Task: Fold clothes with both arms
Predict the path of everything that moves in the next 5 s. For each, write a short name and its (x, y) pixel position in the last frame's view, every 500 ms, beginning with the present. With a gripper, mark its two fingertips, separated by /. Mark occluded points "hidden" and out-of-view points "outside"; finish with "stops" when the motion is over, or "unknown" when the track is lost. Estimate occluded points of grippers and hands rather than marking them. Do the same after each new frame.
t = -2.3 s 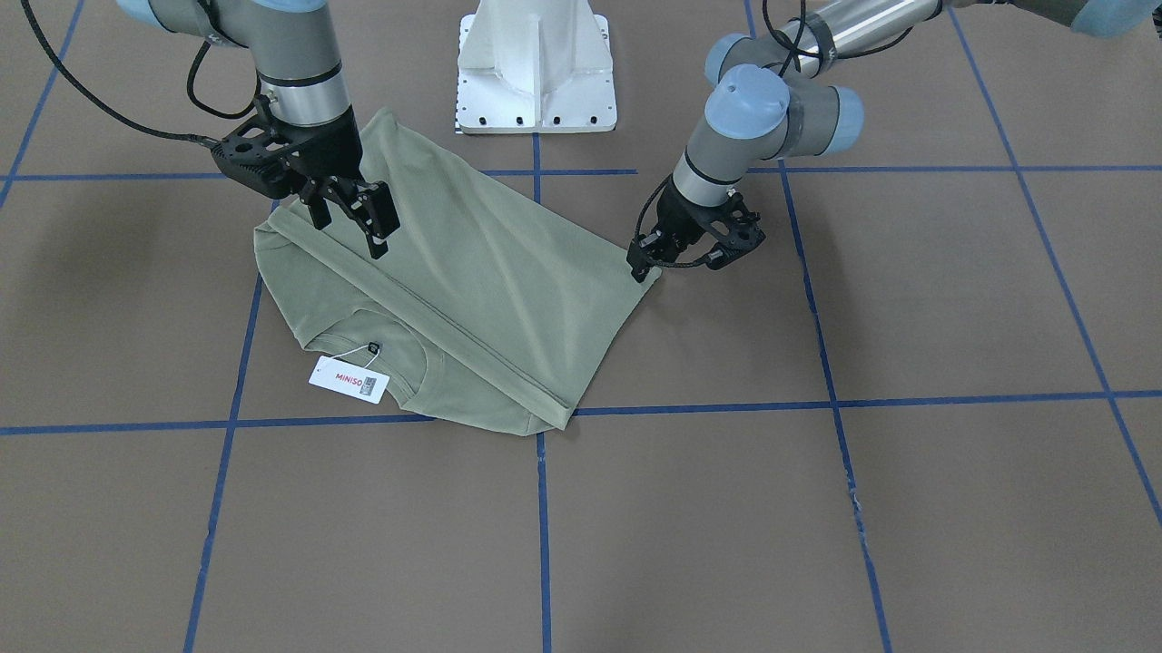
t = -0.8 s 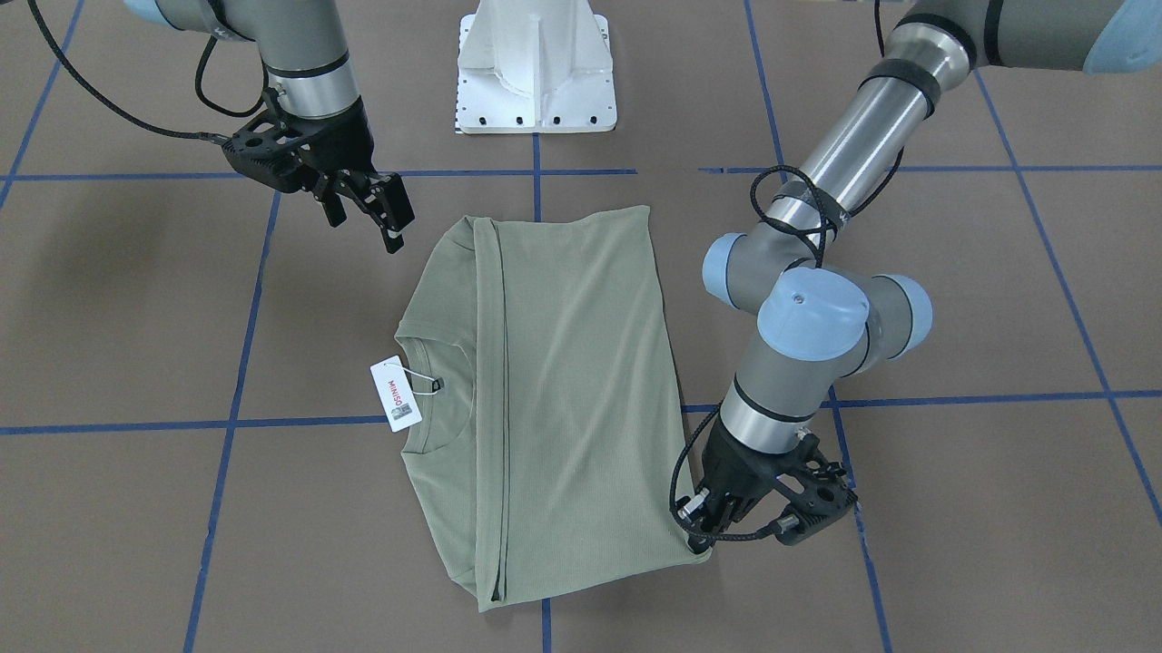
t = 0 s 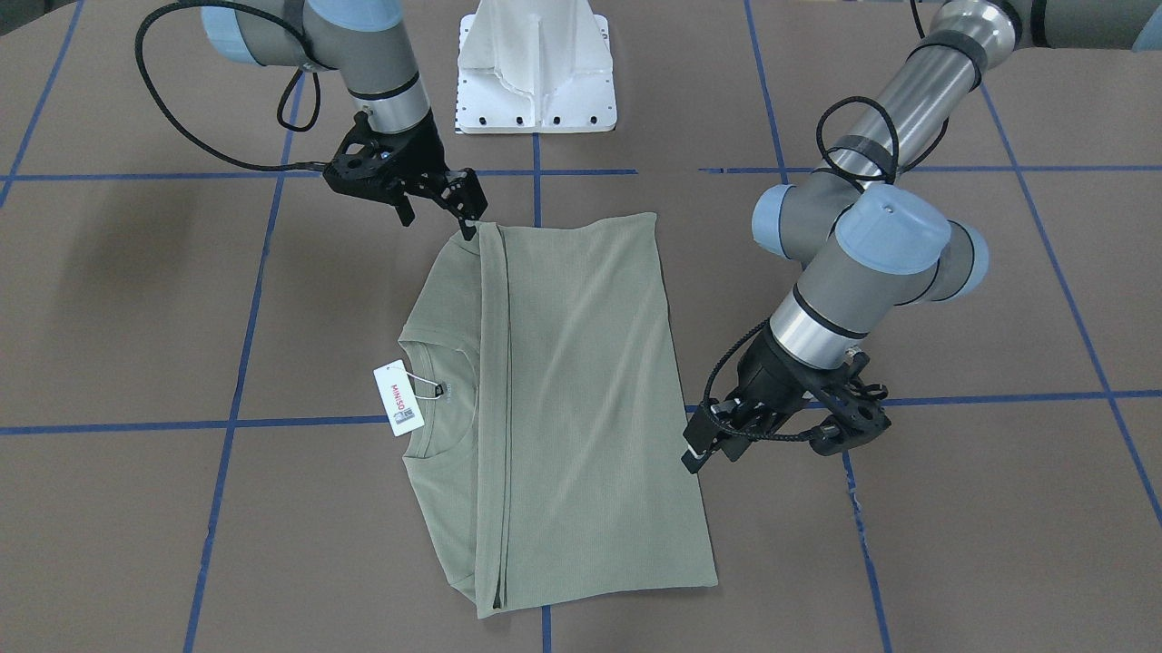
robot's right gripper: (477, 231)/(418, 221) (510, 204)/(449, 208) (521, 203)/(461, 213) (517, 202)/(460, 221) (516, 213)/(475, 232) (508, 223)/(481, 237) (502, 224)/(485, 233) (485, 232)/(483, 233) (447, 210)/(445, 211) (452, 207)/(415, 222) (478, 233)/(423, 253)

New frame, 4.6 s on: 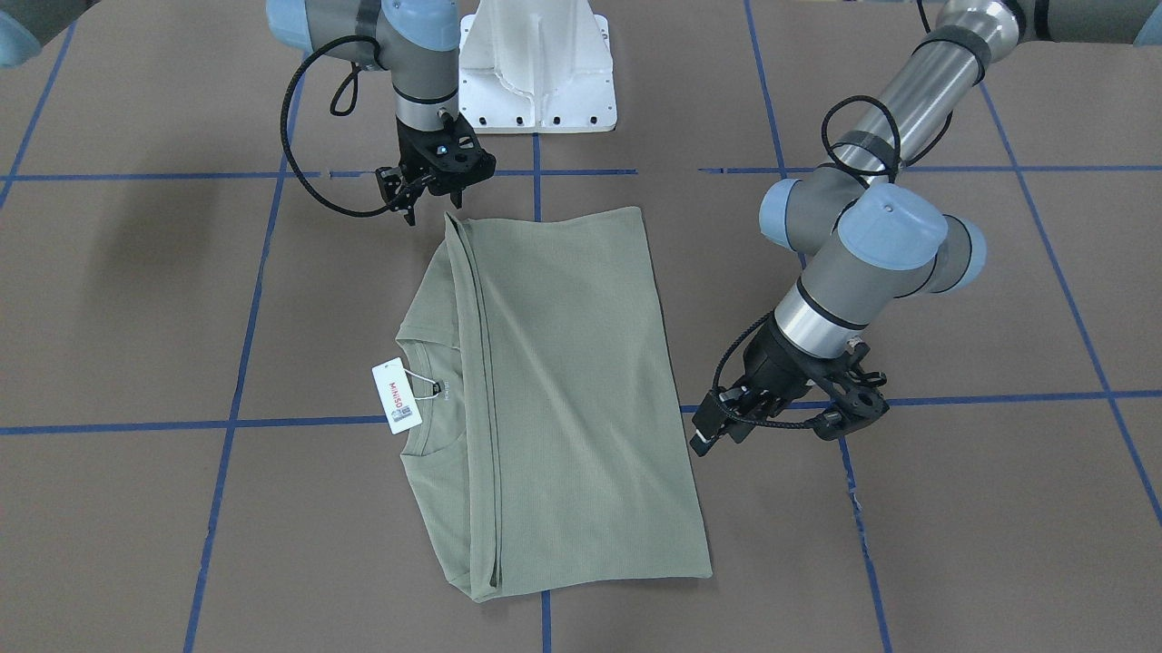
robot's left gripper: (731, 440)/(697, 451) (730, 439)/(695, 451) (728, 438)/(694, 449) (726, 436)/(692, 447) (726, 435)/(691, 447) (722, 432)/(687, 443) (717, 428)/(682, 438) (719, 427)/(684, 437) (720, 427)/(685, 437) (719, 426)/(684, 436) (722, 417)/(687, 425)
robot's right gripper: (455, 208)/(413, 224) (478, 238)/(423, 257) (473, 253)/(417, 271) (473, 256)/(418, 273) (457, 265)/(402, 283) (385, 280)/(324, 300) (438, 304)/(375, 321) (487, 334)/(425, 350) (450, 356)/(388, 372) (374, 374)/(305, 395) (442, 371)/(372, 378)

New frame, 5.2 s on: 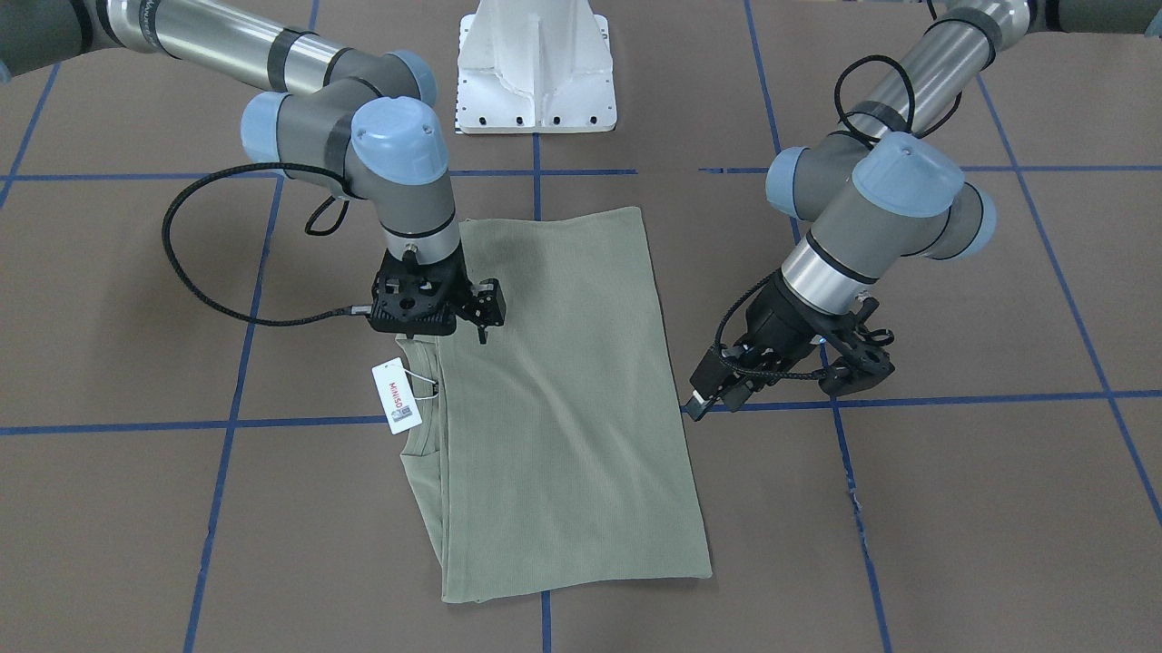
robot's left gripper: (726, 409)/(692, 416) (730, 405)/(695, 412) (733, 404)/(699, 412) (734, 404)/(700, 412) (734, 403)/(700, 411) (734, 402)/(700, 409) (714, 378)/(683, 385) (635, 281)/(607, 288) (639, 223)/(613, 231) (636, 215)/(611, 224) (639, 210)/(613, 221)
robot's right gripper: (479, 341)/(413, 337) (489, 288)/(436, 270) (475, 264)/(432, 245) (476, 262)/(434, 243) (472, 264)/(435, 247) (458, 258)/(452, 255) (459, 252)/(455, 250) (453, 243)/(450, 242) stops

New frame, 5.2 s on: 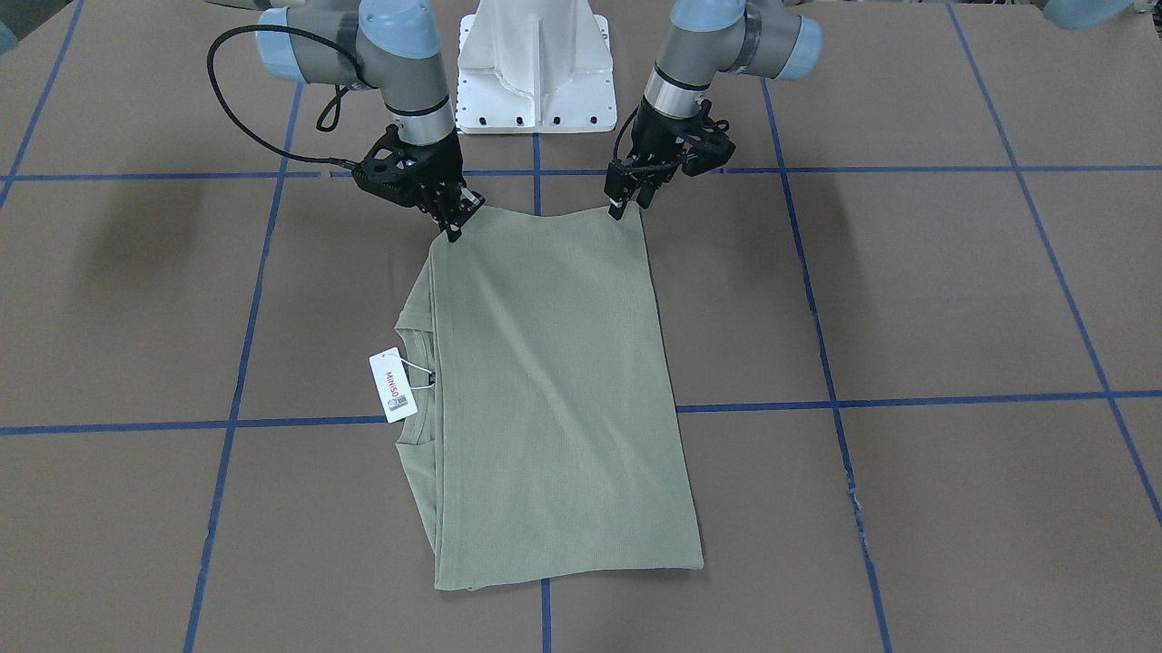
green T-shirt with white tag: (546, 399) (546, 399) (544, 390) (538, 365) (531, 339) (527, 335) (528, 372) (528, 382) stops
robot's left gripper: (640, 208)/(614, 219) (639, 210)/(617, 219) (627, 213)/(625, 214) (633, 177)/(632, 177) (611, 124)/(610, 124) (619, 238)/(618, 239) (651, 332)/(650, 332) (664, 412)/(662, 413) (705, 465)/(676, 473) (723, 434)/(693, 439) (843, 388)/(808, 380)
robot's right gripper: (454, 240)/(450, 238) (454, 239)/(451, 238) (455, 238)/(452, 237) (466, 199)/(463, 198) (451, 160)/(448, 158) (426, 253)/(423, 251) (434, 363)/(430, 360) (438, 422)/(429, 416) (408, 491)/(357, 473) (400, 469)/(336, 451) (249, 446)/(181, 435)

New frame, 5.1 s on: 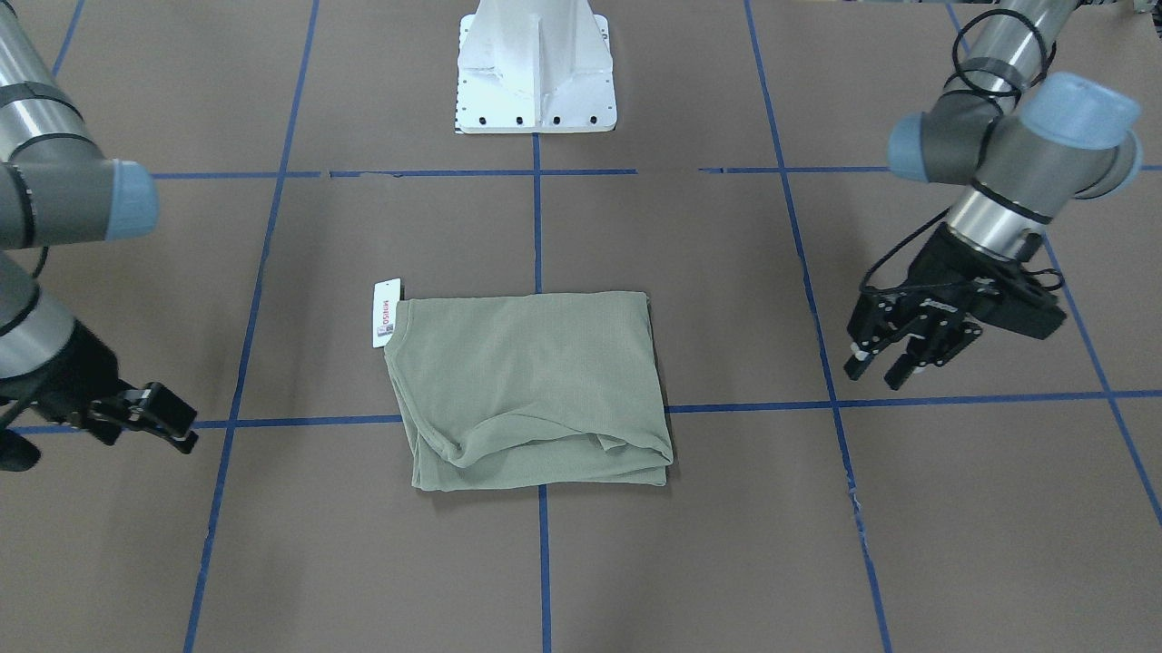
robot's left gripper: (893, 387)/(854, 377) (1159, 368)/(1103, 352) outside outside outside outside outside outside outside stops
robot's right gripper: (193, 446)/(122, 439) outside outside outside outside outside outside outside outside outside outside

